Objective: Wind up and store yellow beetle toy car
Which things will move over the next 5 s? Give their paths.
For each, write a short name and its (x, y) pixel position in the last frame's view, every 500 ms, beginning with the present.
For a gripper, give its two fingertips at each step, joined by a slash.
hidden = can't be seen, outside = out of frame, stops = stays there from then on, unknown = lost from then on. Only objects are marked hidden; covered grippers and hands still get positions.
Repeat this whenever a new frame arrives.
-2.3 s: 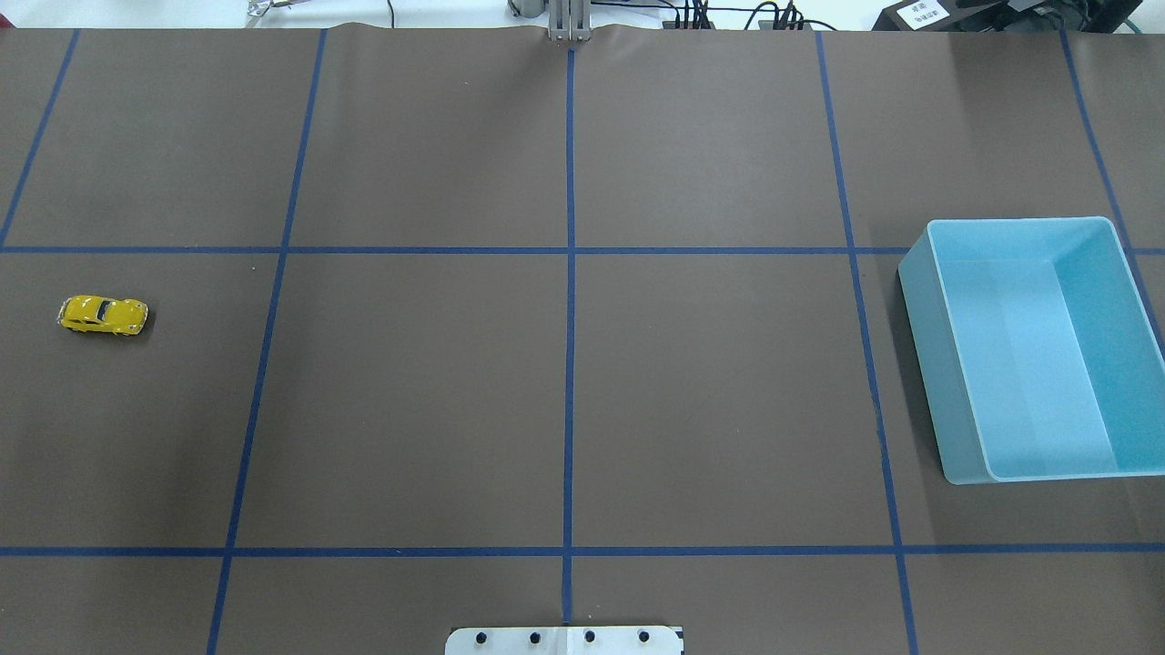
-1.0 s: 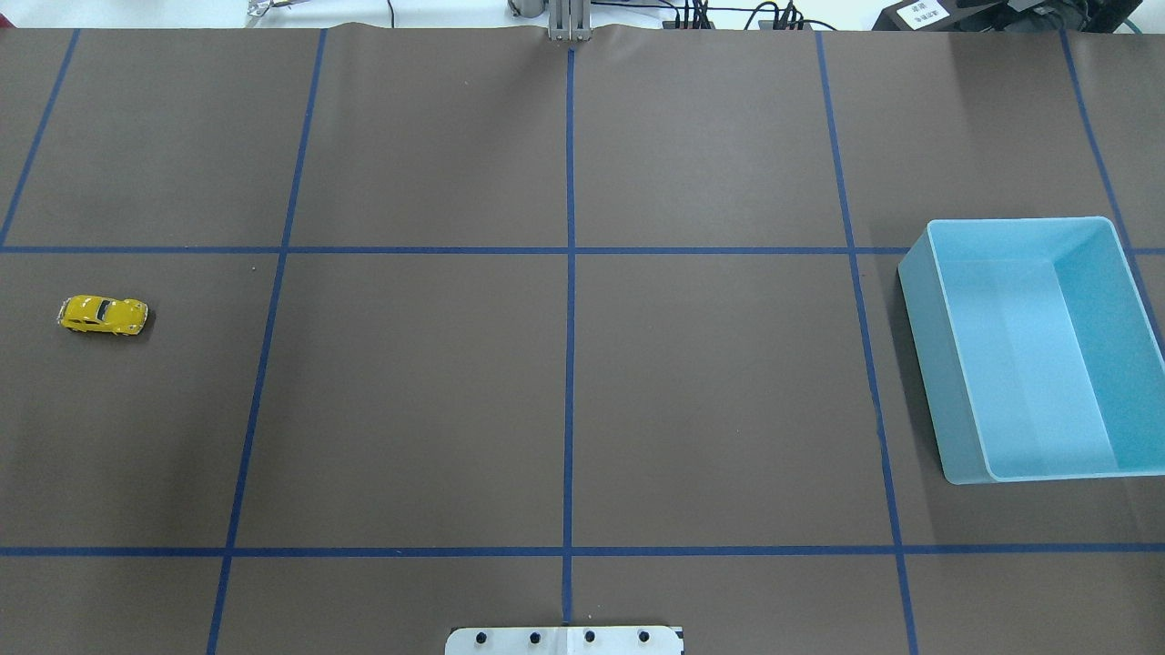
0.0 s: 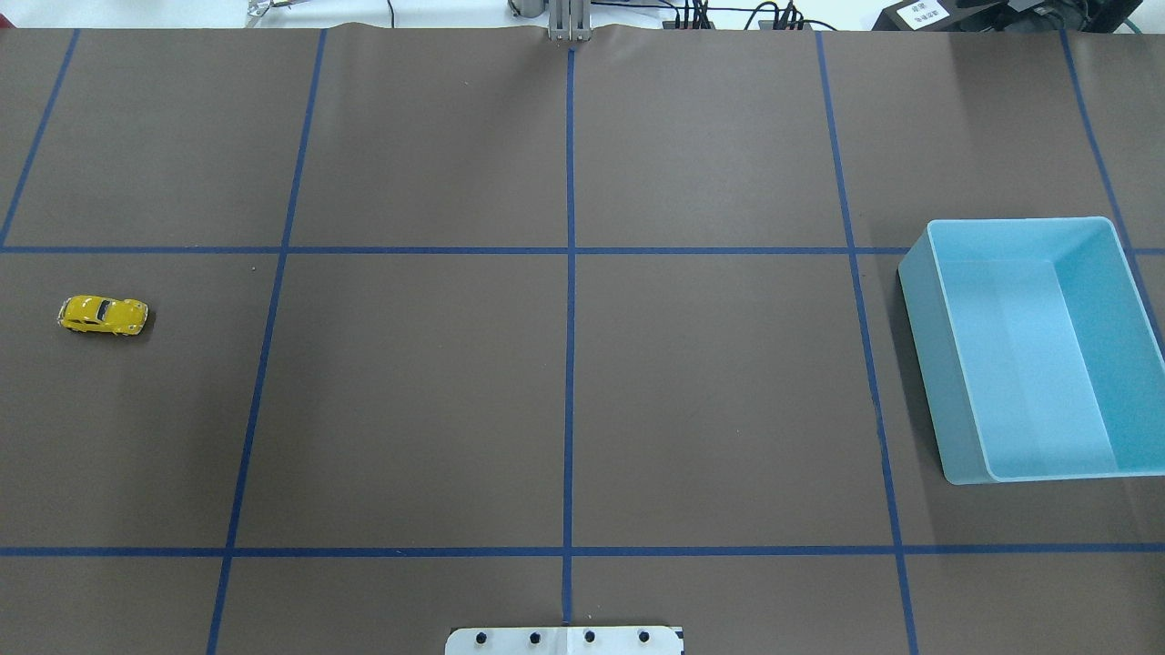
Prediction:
robot's left gripper: outside (21, 204)/(71, 239) (66, 214)/(69, 281) (88, 226)/(74, 295) (118, 239)/(90, 307) (99, 264)/(69, 329) (96, 273)/(69, 335) (116, 278)/(92, 338) (113, 285)/(89, 344) (108, 291)/(86, 346) (105, 297)/(88, 341)

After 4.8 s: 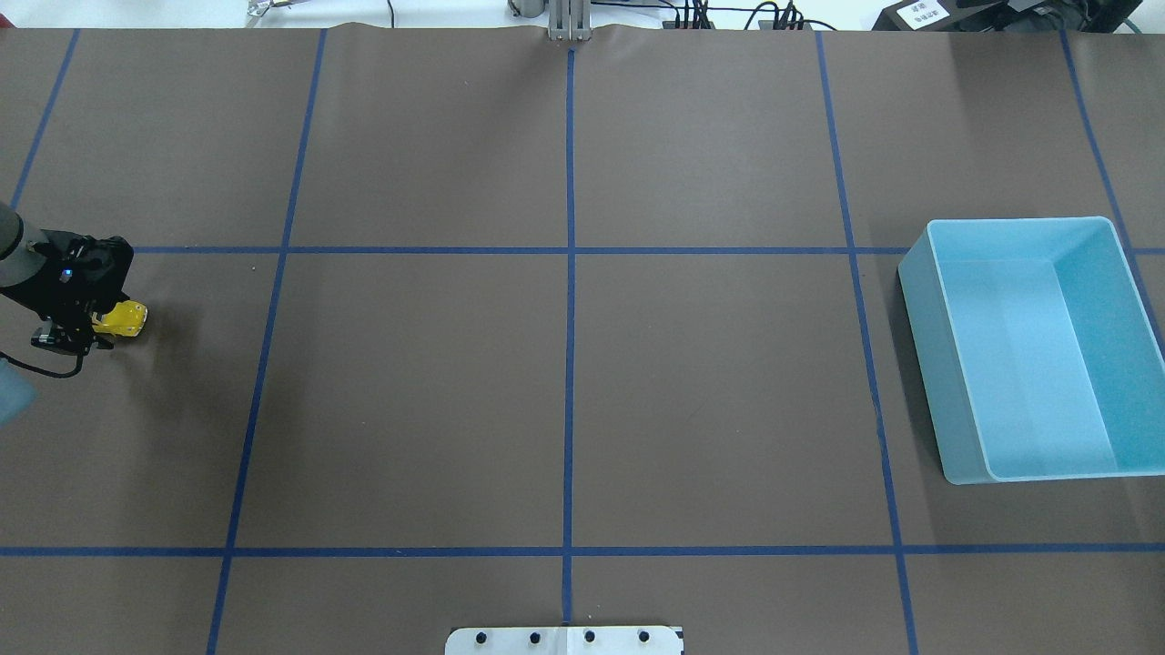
yellow beetle toy car: (102, 317) (100, 320) (89, 322) (77, 331) (73, 339) (69, 346) (61, 355) (49, 364) (39, 372) (24, 376) (14, 378)
robot's left gripper: (106, 292)/(85, 345) (107, 300)/(95, 333) (91, 302)/(81, 337) (73, 316)/(64, 351) (72, 326)/(60, 361) (67, 334)/(55, 369) (58, 342)/(45, 377) (42, 355)/(28, 390) (34, 359)/(20, 395) (18, 362)/(5, 398) (7, 365)/outside

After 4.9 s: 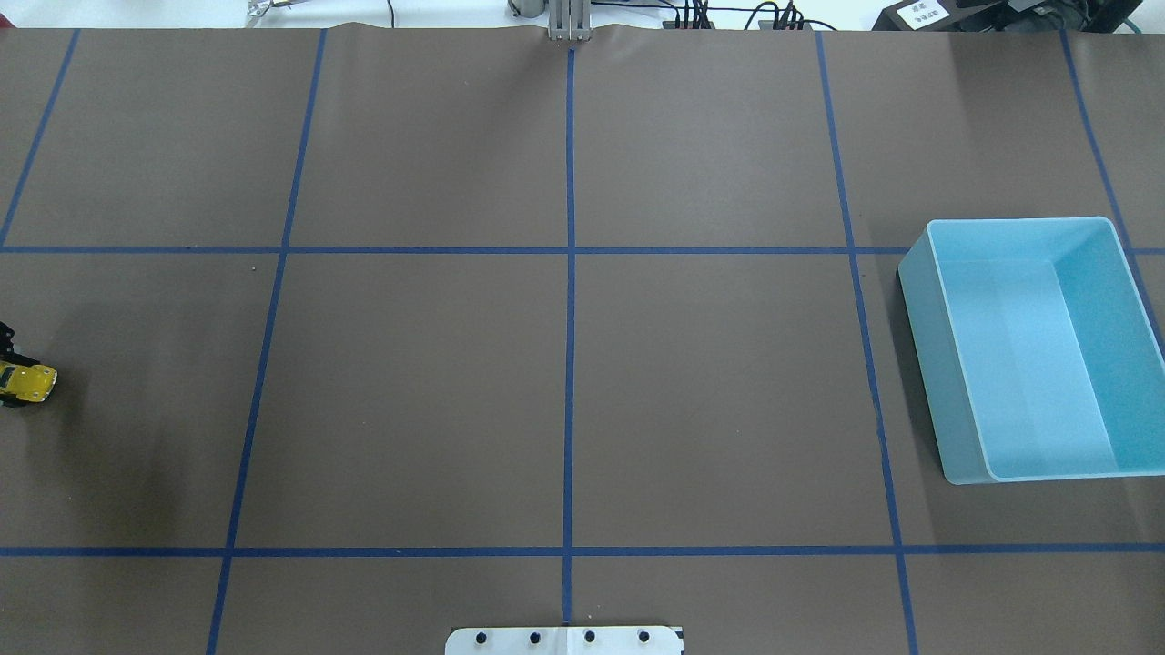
yellow beetle toy car: (15, 378) (8, 379) (3, 381) (1, 384) (0, 386) (0, 388) (5, 390) (67, 402) (257, 427) (458, 450) (566, 463)
robot's left gripper: (8, 365)/outside (1, 364)/outside outside outside outside outside outside outside outside outside outside

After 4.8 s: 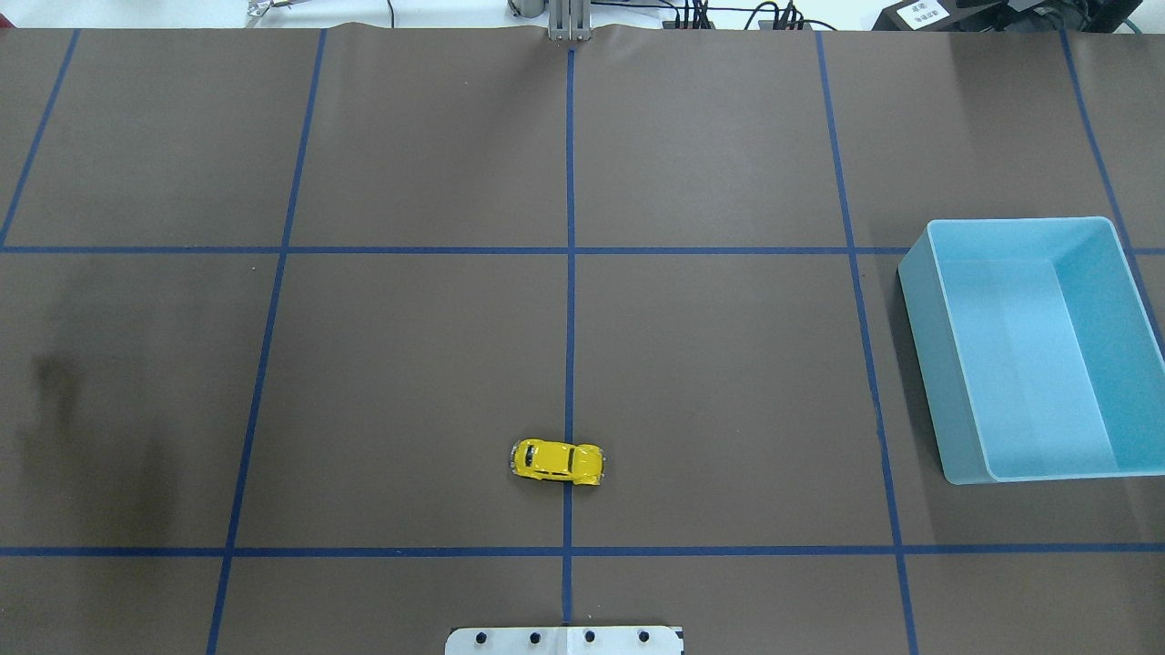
yellow beetle toy car: (557, 462) (579, 464) (601, 466) stops
robot's right gripper: outside outside outside outside outside (1077, 173)/(1131, 133) (939, 188)/(969, 132) (843, 242)/(844, 172) (779, 323)/(760, 250) (713, 373)/(684, 309) (650, 398)/(631, 332)

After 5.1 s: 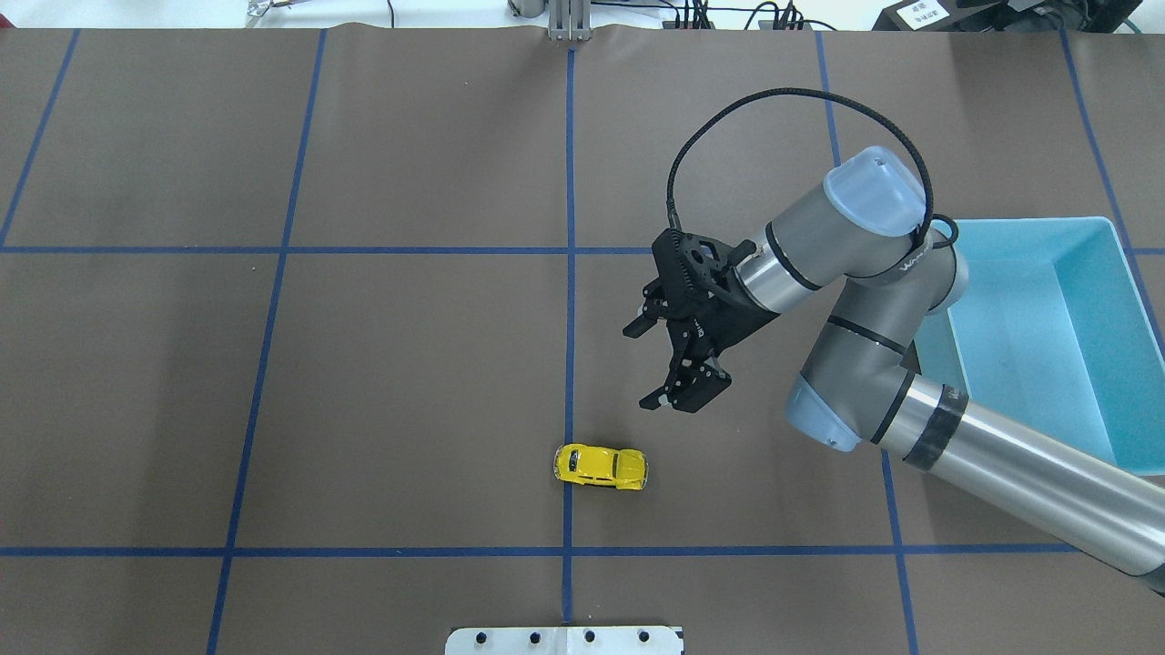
robot's right gripper: (642, 405)/(625, 340) (601, 457)/(602, 393) (608, 460)/(615, 395) (613, 483)/(608, 409) (637, 529)/(623, 454) (638, 486)/(634, 413) (622, 499)/(625, 427) (617, 497)/(622, 426) (612, 527)/(616, 455) (618, 483)/(624, 423) (611, 481)/(615, 439)

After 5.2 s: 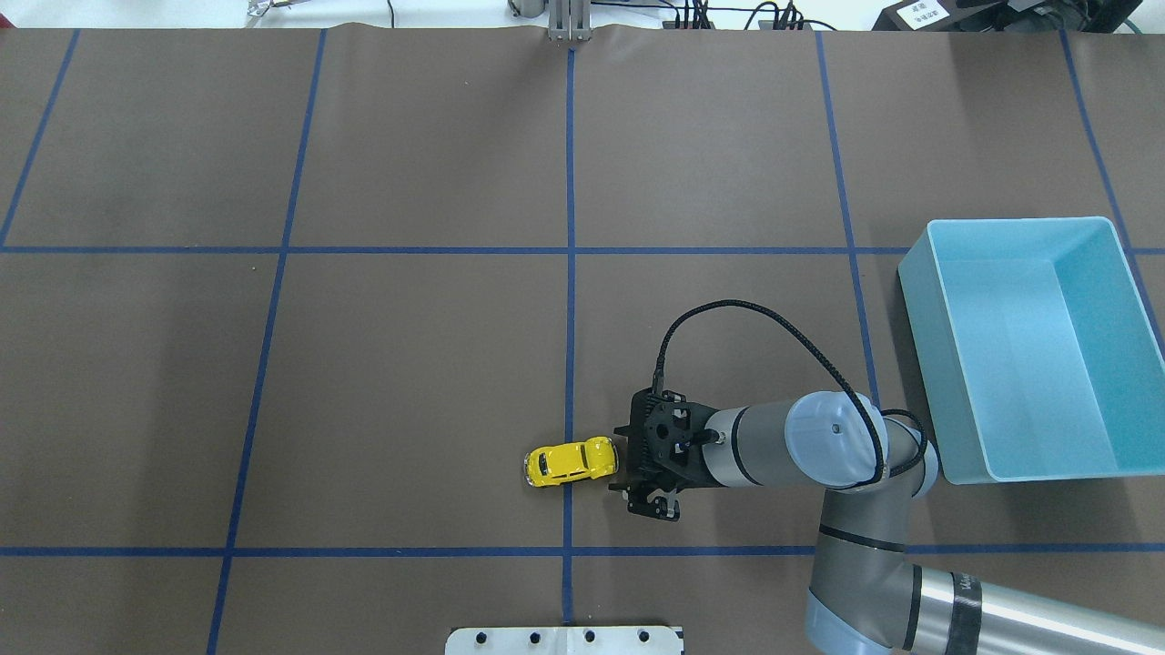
yellow beetle toy car: (572, 462) (572, 462) (572, 462) (576, 433) (641, 343) (772, 262) (978, 280) (1049, 284) (1047, 272) (1036, 285) (1025, 313)
robot's right gripper: (609, 487)/(613, 437) (600, 493)/(606, 432) (582, 490)/(588, 428) (583, 457)/(588, 417) (644, 355)/(652, 319) (790, 266)/(802, 232) (1000, 292)/(1006, 254) (1079, 310)/(1085, 273) (1059, 287)/(1065, 253) (1053, 295)/(1067, 243) (1127, 277)/(1150, 228)

